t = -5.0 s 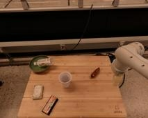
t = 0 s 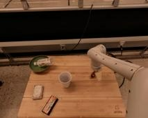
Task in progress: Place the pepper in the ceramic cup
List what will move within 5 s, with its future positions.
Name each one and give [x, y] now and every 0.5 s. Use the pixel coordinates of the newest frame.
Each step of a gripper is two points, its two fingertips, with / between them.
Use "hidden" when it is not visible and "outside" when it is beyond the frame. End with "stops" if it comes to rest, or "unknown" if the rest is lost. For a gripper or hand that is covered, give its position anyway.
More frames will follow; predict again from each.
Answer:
robot's right gripper: [98, 81]/[91, 70] [99, 81]/[92, 70] [100, 81]/[92, 71] [100, 82]/[92, 71] [100, 82]/[92, 72] [100, 82]/[92, 73] [100, 83]/[92, 73] stops

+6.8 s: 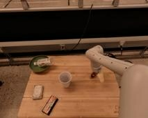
dark red pepper: [95, 73] [96, 73] [96, 73] [96, 73] [96, 73] [96, 74] [97, 73] [91, 73] [84, 74] [78, 73] [76, 72]
robot's right gripper: [101, 83]/[93, 74] [102, 83]/[94, 73] [103, 81]/[93, 72] [104, 78]/[93, 70] [103, 81]/[92, 73] [98, 79]/[94, 76] [96, 76]/[96, 76] [93, 76]/[92, 75] [83, 77]/[82, 76] [79, 74]/[78, 74] [77, 73]/[76, 73]

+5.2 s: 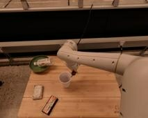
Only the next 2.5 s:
dark red pepper: [75, 71] [72, 73] [70, 74] [68, 76] [67, 75] [66, 76]
robot's right gripper: [76, 73]/[75, 72] [73, 72]/[72, 71] [71, 75]/[70, 74] [71, 78]/[66, 76] [75, 78]/[61, 74] [75, 78]/[60, 74]

